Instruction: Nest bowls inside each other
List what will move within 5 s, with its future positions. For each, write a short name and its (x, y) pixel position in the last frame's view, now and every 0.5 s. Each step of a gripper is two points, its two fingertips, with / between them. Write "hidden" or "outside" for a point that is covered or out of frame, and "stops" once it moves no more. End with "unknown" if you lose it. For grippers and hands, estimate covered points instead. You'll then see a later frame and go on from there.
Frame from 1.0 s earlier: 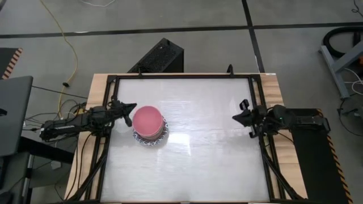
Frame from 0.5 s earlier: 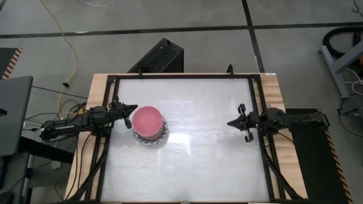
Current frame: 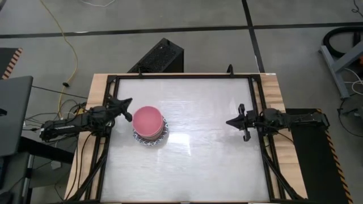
robot's left gripper: (131, 98)/(131, 98) (138, 108)/(138, 108) stops

